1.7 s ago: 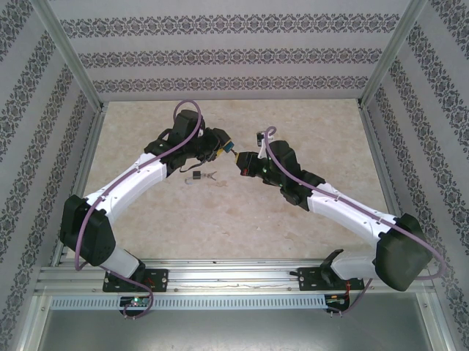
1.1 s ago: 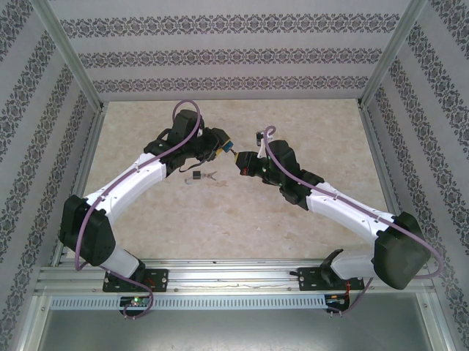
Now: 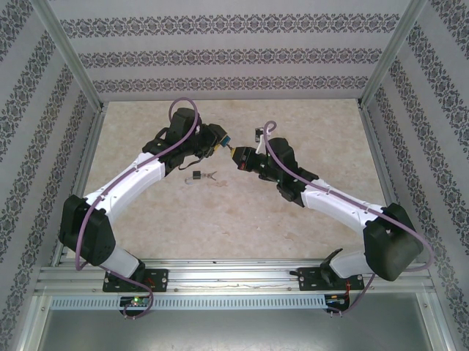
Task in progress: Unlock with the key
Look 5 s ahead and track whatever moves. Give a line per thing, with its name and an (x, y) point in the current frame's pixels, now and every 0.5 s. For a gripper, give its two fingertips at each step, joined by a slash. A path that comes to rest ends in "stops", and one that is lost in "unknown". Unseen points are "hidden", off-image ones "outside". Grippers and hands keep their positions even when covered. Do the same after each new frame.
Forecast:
robot's right gripper: (232, 152)/(232, 152) (231, 150)/(231, 150) (229, 148)/(230, 148) (227, 151)/(228, 151) (226, 148)/(226, 148) (231, 148)/(231, 148) (229, 146)/(230, 146) (229, 145)/(230, 145) stops

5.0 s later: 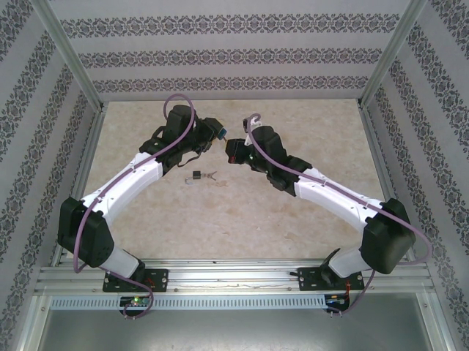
blue padlock: (221, 132) (221, 132) (221, 132) (221, 133) (224, 135) (222, 145) (220, 155) (218, 164) (216, 164) (216, 162) (218, 160)
metal keys on a ring: (226, 141) (226, 141) (225, 141) (224, 143) (228, 145) (226, 155) (225, 164) (222, 173) (219, 173) (219, 171) (221, 169)
robot's left gripper: (218, 134)/(222, 128) (219, 134)/(223, 128) (219, 134)/(222, 128) (218, 135)/(222, 129) (223, 135)/(227, 129) (224, 141)/(228, 135) (224, 155)/(229, 149) (214, 166)/(220, 162) (210, 165)/(217, 161) (212, 163)/(218, 158) (214, 161)/(220, 156)
robot's right gripper: (226, 144)/(226, 144) (227, 143)/(227, 143) (225, 143)/(225, 143) (222, 148)/(222, 148) (228, 147)/(228, 147) (230, 153)/(231, 153) (233, 165)/(234, 165) (224, 172)/(224, 172) (219, 170)/(219, 170) (219, 167)/(219, 167) (226, 163)/(228, 163)

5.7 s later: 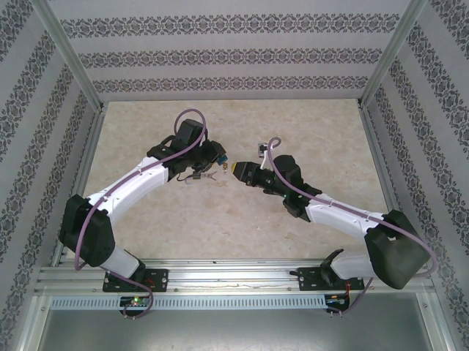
blue padlock: (221, 157) (226, 154) (226, 151) (226, 150) (224, 147) (224, 144) (226, 144) (228, 143) (230, 144) (235, 147) (239, 151)
metal keys on a ring: (225, 167) (229, 165) (231, 164) (229, 163) (229, 159) (228, 157) (230, 157) (232, 157) (233, 161) hidden hidden
robot's left gripper: (217, 158)/(222, 154) (222, 155)/(227, 150) (224, 152)/(229, 147) (223, 150)/(228, 145) (221, 149)/(225, 144) (222, 146)/(226, 142) (224, 145)/(227, 141) (225, 146)/(228, 141) (226, 146)/(229, 141) (218, 141)/(223, 133) (219, 144)/(225, 137)
robot's right gripper: (232, 166)/(237, 167) (229, 163)/(233, 164) (230, 158)/(233, 159) (231, 155)/(231, 155) (228, 153)/(228, 153) (230, 151)/(230, 153) (235, 156)/(240, 158) (227, 151)/(234, 151) (227, 149)/(228, 149) (237, 156)/(238, 156) (239, 160)/(240, 160)

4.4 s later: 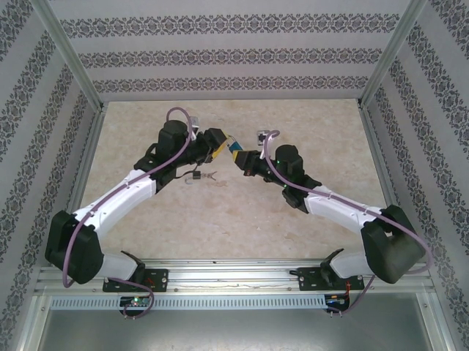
blue padlock: (234, 146) (239, 151) (237, 154) (239, 158) (241, 165) (242, 175) (242, 179) (242, 181) stops
metal keys on a ring: hidden hidden hidden (245, 175) hidden hidden (241, 192) stops
robot's left gripper: (222, 145)/(227, 137) (217, 141)/(222, 134) (229, 152)/(235, 146) (229, 154)/(235, 148) (202, 159)/(208, 152) (202, 162)/(207, 154) (202, 163)/(206, 155) (201, 163)/(206, 155) (189, 164)/(197, 153) (160, 176)/(178, 159) (124, 177)/(151, 165)
robot's right gripper: (234, 153)/(235, 153) (239, 159)/(241, 159) (238, 163)/(239, 162) (240, 166)/(241, 165) (240, 170)/(242, 170) (240, 183)/(241, 182) (242, 184)/(243, 184) (243, 181)/(252, 180) (262, 166)/(281, 166) (271, 165)/(295, 167) (309, 149)/(337, 157)

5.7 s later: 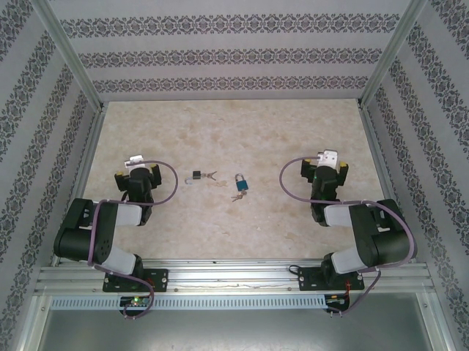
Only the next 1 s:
robot's left gripper: (124, 173)/(149, 167) (131, 166)/(156, 163) (135, 163)/(160, 161)

